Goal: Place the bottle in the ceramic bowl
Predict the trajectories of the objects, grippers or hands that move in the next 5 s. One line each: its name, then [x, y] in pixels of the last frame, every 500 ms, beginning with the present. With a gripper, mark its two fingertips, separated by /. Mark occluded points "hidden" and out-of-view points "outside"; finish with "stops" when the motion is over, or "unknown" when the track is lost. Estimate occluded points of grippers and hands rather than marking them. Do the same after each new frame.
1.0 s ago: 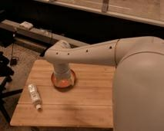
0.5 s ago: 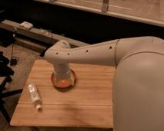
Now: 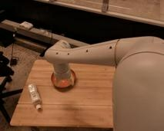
robot's right gripper: [58, 86]/[74, 85] [58, 86]/[74, 85] [58, 86]/[74, 85] [46, 88]/[62, 84] [27, 94]/[43, 88] [22, 99]/[38, 91] [22, 100]/[37, 92] [24, 97]/[38, 90] [25, 97]/[39, 90] [26, 99]/[40, 92] [32, 96]/[36, 93]

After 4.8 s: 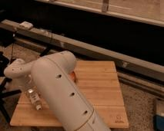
clear plastic bottle with white cap: [34, 97] [37, 89] [42, 82] [50, 77] [54, 76] [58, 75] [60, 75] [62, 77] [63, 79] stops
robot's right gripper: [30, 98]/[38, 94] [34, 90]/[35, 89] [42, 79]/[43, 79] [52, 75]/[53, 75] [59, 72]/[60, 71] [57, 73]/[66, 71] [54, 74]/[69, 71] stops

